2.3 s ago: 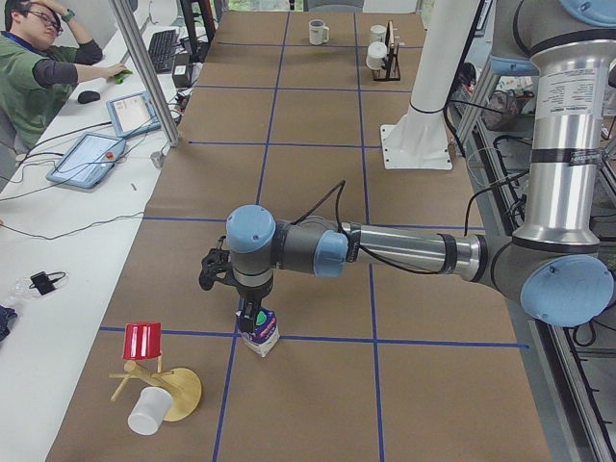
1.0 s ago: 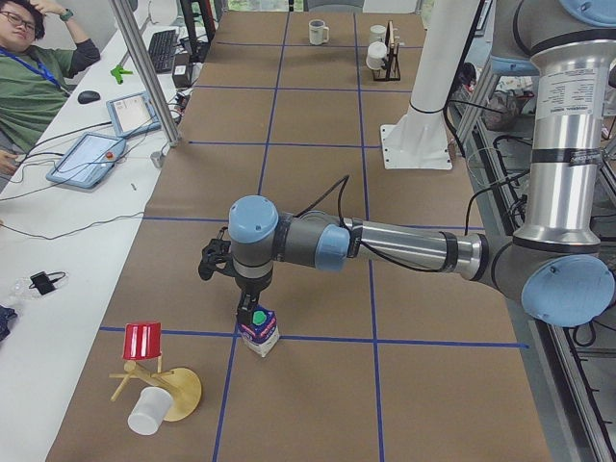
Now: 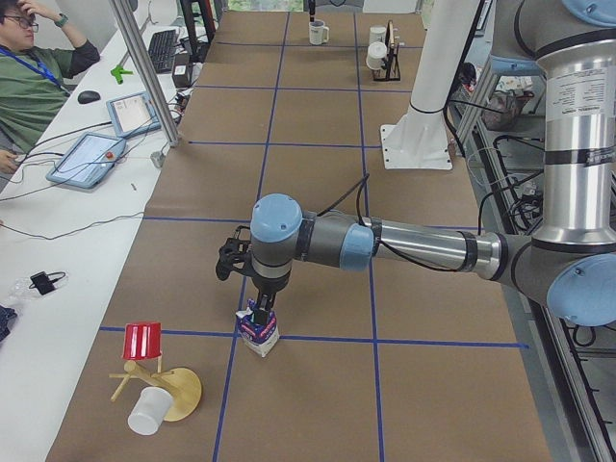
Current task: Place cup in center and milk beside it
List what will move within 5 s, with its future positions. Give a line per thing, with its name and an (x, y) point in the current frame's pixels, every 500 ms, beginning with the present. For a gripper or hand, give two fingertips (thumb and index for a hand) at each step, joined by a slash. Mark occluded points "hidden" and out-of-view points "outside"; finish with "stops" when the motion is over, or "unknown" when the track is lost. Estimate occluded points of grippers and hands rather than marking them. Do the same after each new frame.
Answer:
white mug: (318, 32) (318, 32) (318, 32) (313, 35) (296, 47) (279, 60) (281, 84) (288, 111) (295, 127) (298, 132) (298, 132)
hand on the left: (15, 155)/(18, 164) (15, 157)/(18, 164) (14, 158)/(17, 165) (13, 160)/(16, 166) (13, 159)/(17, 166) (13, 159)/(17, 166) (11, 161)/(15, 168) (7, 164)/(12, 172) (10, 163)/(14, 171) (14, 160)/(17, 168) (14, 160)/(18, 167)
hand on the right: (28, 13)/(17, 5) (29, 12)/(19, 4) (31, 11)/(20, 4) (32, 11)/(21, 4) (32, 11)/(22, 4) (33, 11)/(22, 4) (33, 10)/(22, 4) (34, 10)/(23, 3) (33, 10)/(22, 3) (37, 10)/(27, 4) (48, 9)/(40, 3)
robot's right gripper: (312, 23)/(311, 16) (319, 28)/(319, 21) (321, 32)/(320, 26) (316, 30)/(316, 29) (298, 28)/(298, 27) (278, 51)/(278, 51) (278, 84)/(278, 84) (290, 114)/(290, 113) (300, 129)/(299, 128) (302, 134)/(302, 133) (302, 135)/(297, 125)

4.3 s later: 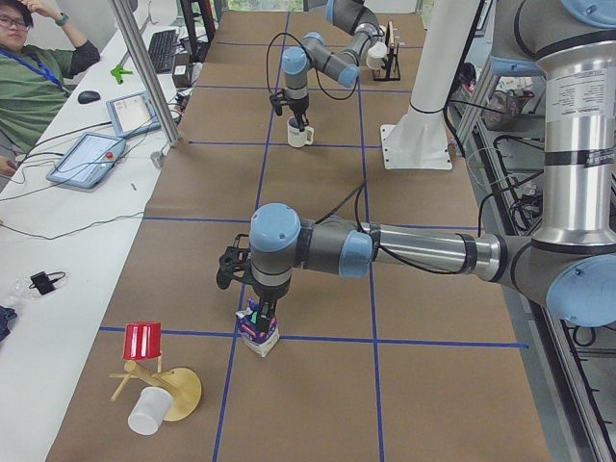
hand on the right: (32, 11)/(21, 4) (43, 9)/(34, 3) (54, 8)/(47, 2) (58, 9)/(51, 4) (39, 19)/(30, 13) (28, 26)/(17, 19) (32, 28)/(22, 20) (36, 29)/(27, 22) (53, 68)/(49, 71) (63, 91)/(63, 101) (64, 92)/(64, 101)
robot's left gripper: (264, 327)/(274, 292) (265, 328)/(274, 294) (265, 329)/(274, 294) (265, 328)/(274, 293) (264, 327)/(274, 293) (264, 326)/(274, 292) (254, 319)/(265, 285) (240, 307)/(254, 275) (228, 302)/(248, 273) (227, 308)/(256, 289) (233, 302)/(254, 290)
robot's right gripper: (302, 132)/(302, 132) (303, 136)/(301, 132) (293, 126)/(286, 113) (268, 88)/(264, 74) (269, 42)/(264, 31) (289, 12)/(284, 3) (310, 5)/outside stops

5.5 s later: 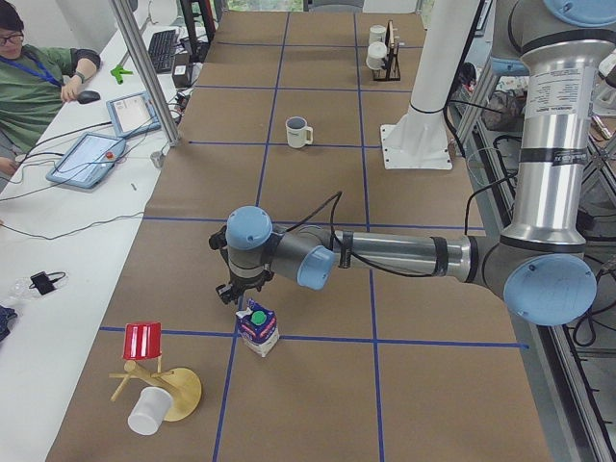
milk carton with green cap: (258, 330) (258, 329) (259, 329) (261, 317) (264, 297) (265, 256) (272, 215) (287, 175) (295, 152) (298, 143) (300, 135)
robot's left gripper: (235, 301)/(257, 290) (239, 306)/(258, 295) (249, 302)/(253, 300) (253, 299)/(256, 297) (256, 275)/(258, 274) (254, 234)/(256, 233) (261, 185)/(262, 184) (278, 148)/(279, 147) (286, 125)/(286, 124) (289, 115)/(290, 114) (293, 115)/(294, 115)

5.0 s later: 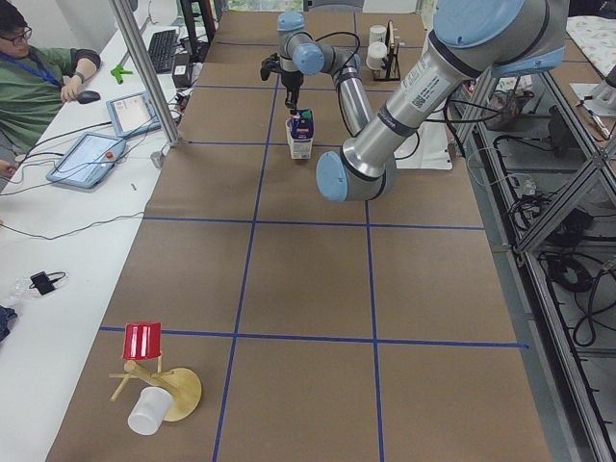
hand on the left: (12, 165)/(15, 170) (33, 120)/(38, 128) (55, 76)/(60, 85) (64, 70)/(67, 78) (69, 73)/(71, 81) (70, 72)/(72, 81) (71, 72)/(74, 80) (71, 71)/(74, 80) (70, 71)/(73, 80) (70, 71)/(73, 80) (57, 68)/(60, 70)
robot's left gripper: (293, 115)/(294, 114) (294, 117)/(294, 116) (292, 117)/(293, 116) (287, 119)/(290, 109) (277, 117)/(283, 100) (249, 162)/(262, 146) (219, 252)/(237, 227) (227, 345)/(246, 312) (251, 369)/(265, 333) (270, 346)/(277, 310) (271, 340)/(278, 304)

